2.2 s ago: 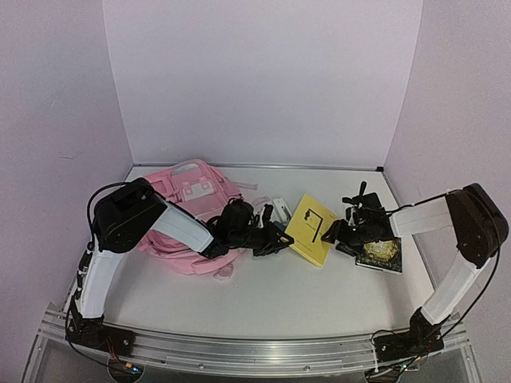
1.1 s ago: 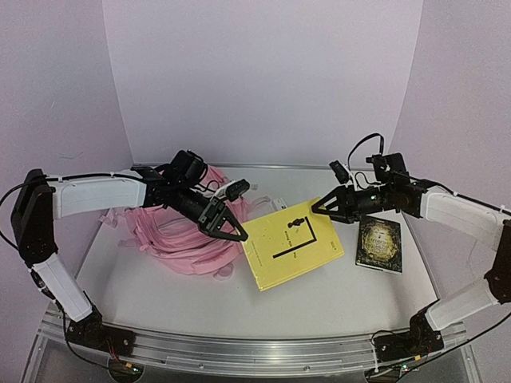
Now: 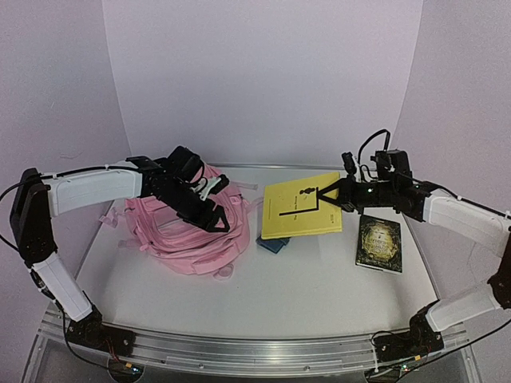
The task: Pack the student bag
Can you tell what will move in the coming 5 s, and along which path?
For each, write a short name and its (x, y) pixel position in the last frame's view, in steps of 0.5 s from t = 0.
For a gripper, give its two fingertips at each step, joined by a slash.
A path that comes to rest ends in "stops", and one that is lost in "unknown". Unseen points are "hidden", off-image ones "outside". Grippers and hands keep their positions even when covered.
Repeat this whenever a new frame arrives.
yellow book: (302, 207) (305, 211) (305, 208) (300, 205) (268, 213) (237, 219) (216, 222) (214, 224) stops
pink backpack: (188, 217) (188, 217) (188, 217) (192, 217) (200, 221) (204, 223) (206, 225) (210, 227) stops
left gripper: (229, 227)/(227, 231) (214, 229)/(200, 243) (210, 228)/(198, 240) (200, 199)/(193, 206) (205, 198)/(198, 204) (211, 200)/(203, 207) (215, 201)/(207, 209) (217, 201)/(210, 208) stops
right gripper: (317, 194)/(320, 199) (319, 199)/(323, 203) (321, 196)/(324, 201) (317, 193)/(320, 197) (287, 202)/(290, 206) (247, 211)/(251, 217) (223, 215)/(227, 222) (228, 219)/(232, 227) (234, 227)/(237, 233) (231, 235)/(235, 242) (226, 239)/(230, 247)

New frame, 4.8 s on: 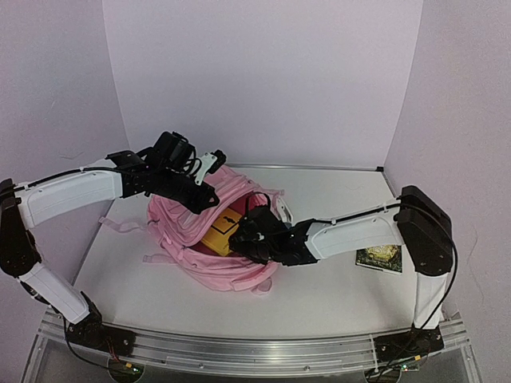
yellow book: (213, 226) (208, 223) (198, 218) (202, 215) (194, 209) hidden hidden hidden hidden hidden hidden
dark green illustrated book: (379, 243) (379, 243) (379, 243) (379, 243) (379, 243) (379, 243) (379, 243) (370, 242) (323, 234) (319, 235) (314, 236)
pink backpack: (213, 228) (213, 228) (213, 228) (213, 226) (205, 220) (201, 217) stops
left gripper: (219, 201)/(212, 207) (219, 201)/(212, 207) (220, 201)/(213, 207) (215, 197)/(209, 203) (203, 189)/(198, 195) (204, 186)/(200, 191) (214, 186)/(212, 190) (216, 186)/(214, 190) (245, 207)/(244, 211) (264, 214)/(261, 219) (283, 222)/(278, 228)
right gripper: (228, 240)/(232, 248) (221, 238)/(224, 245) (212, 235)/(216, 243) (242, 208)/(244, 222) (313, 210)/(323, 222) (359, 221)/(374, 233) (385, 231)/(400, 245) (383, 231)/(394, 246) (334, 235)/(347, 243) (325, 228)/(340, 237) (317, 221)/(333, 230)

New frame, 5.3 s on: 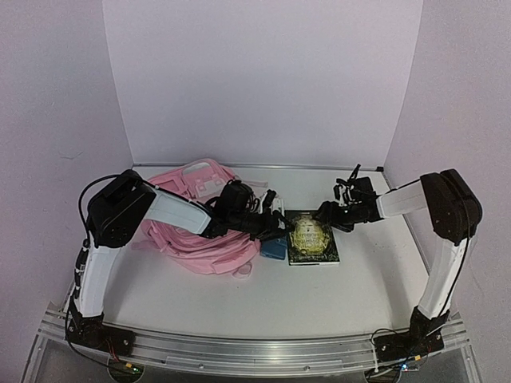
dark green illustrated book: (311, 237) (302, 246) (298, 249) (298, 249) (298, 249) (299, 249) (302, 247) (304, 246) (305, 245) (304, 243) (300, 238)
blue wallet: (274, 244) (263, 253) stops
left gripper: (294, 227)/(288, 233) (288, 241)/(282, 247) (283, 248)/(277, 254) (282, 251)/(275, 257) (283, 255)/(275, 260) (285, 258)/(277, 262) (288, 256)/(281, 261) (290, 252)/(284, 258) (291, 249)/(286, 254) (292, 245)/(287, 251) (288, 238)/(285, 243)
right gripper: (312, 216)/(329, 226) (305, 225)/(323, 234) (303, 228)/(321, 238) (304, 228)/(322, 238) (304, 229)/(323, 239) (304, 230)/(323, 239) (306, 228)/(325, 239) (307, 228)/(326, 240) (308, 228)/(327, 240) (310, 225)/(328, 239) (310, 214)/(328, 232)

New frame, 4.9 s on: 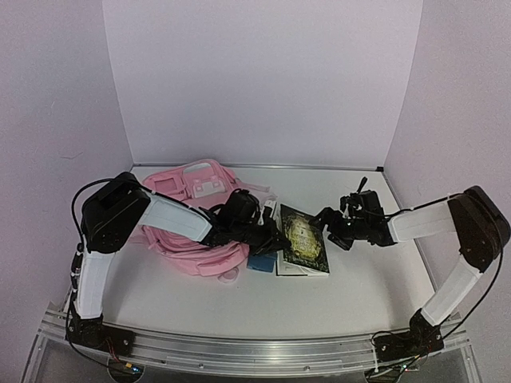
yellow book: hidden hidden hidden hidden hidden hidden hidden hidden (188, 205) (192, 209) (197, 216)
dark green illustrated book: (303, 242) (293, 204) (296, 192) (299, 183) (302, 185) (311, 196) (314, 198) (315, 197) (307, 199) (265, 222) (235, 230)
pink backpack: (199, 218) (199, 218) (199, 218) (199, 218) (199, 218) (199, 218) (199, 218) (198, 216) (197, 216) (201, 219) (206, 226)
blue wallet: (262, 256) (268, 251) (269, 250) (269, 250) (269, 250) (269, 250) (269, 250) (269, 250) (269, 250) (274, 252) (278, 254)
left gripper: (291, 243)/(287, 247) (277, 205)/(275, 209) (276, 196)/(274, 200) (278, 190)/(276, 194) (264, 195)/(263, 198) (239, 229)/(229, 242) (227, 239)/(213, 255) (221, 234)/(209, 249) (211, 210)/(202, 220) (202, 194)/(195, 201) (205, 195)/(197, 201)
right gripper: (312, 221)/(328, 237) (316, 195)/(331, 214) (309, 192)/(325, 211) (308, 186)/(316, 194) (311, 187)/(316, 193) (316, 199)/(320, 203) (318, 201)/(322, 205) (319, 199)/(324, 204) (312, 201)/(317, 205) (271, 219)/(276, 224) (240, 226)/(245, 230)

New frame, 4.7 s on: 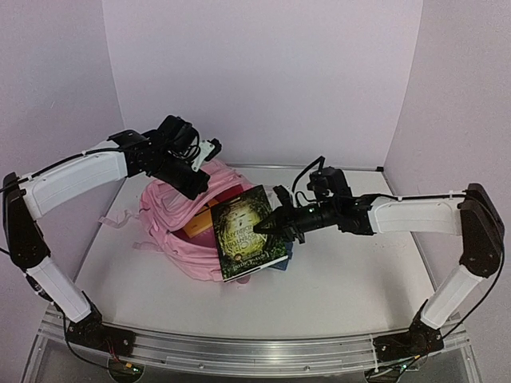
yellow book: (194, 211) (198, 218) stops
dark green illustrated book: (248, 233) (228, 229) (220, 227) (219, 227) (217, 227) (209, 224) (204, 222) (202, 220) (201, 219) stops
pink backpack: (203, 220) (207, 229) (209, 232) stops
left gripper: (200, 193)/(193, 199) (207, 197)/(199, 202) (209, 198)/(202, 203) (209, 197)/(202, 203) (209, 197)/(202, 203) (210, 197)/(203, 203) (210, 197)/(203, 203) (210, 197)/(202, 203) (209, 197)/(202, 203) (210, 197)/(203, 203) (214, 202)/(209, 207)
right gripper: (253, 228)/(258, 232) (234, 225)/(239, 229) (228, 225)/(235, 230) (232, 227)/(242, 234) (234, 229)/(246, 237) (228, 231)/(239, 239) (223, 234)/(232, 242) (220, 235)/(227, 246) (217, 237)/(222, 250) (217, 240)/(221, 253) (240, 232)/(244, 246)

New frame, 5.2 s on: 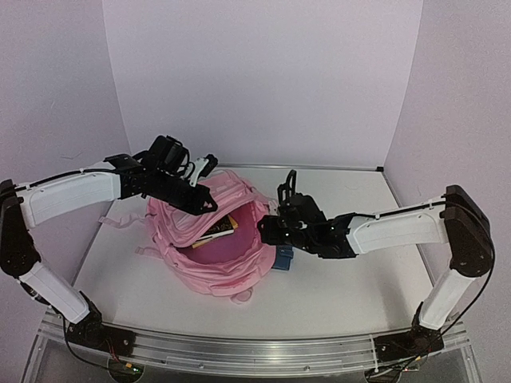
left gripper: (217, 206)/(214, 211) (235, 229)/(232, 234) (209, 235)/(200, 243) (182, 242)/(167, 252) (179, 252)/(169, 259) (178, 256)/(174, 260) (177, 255)/(173, 260) stops
right gripper: (258, 224)/(262, 239) (276, 221)/(280, 233) (268, 220)/(277, 232) (260, 218)/(274, 232) (253, 217)/(269, 230) (251, 220)/(266, 232) (251, 228)/(264, 237) (253, 229)/(264, 238) (255, 231)/(265, 240) stops

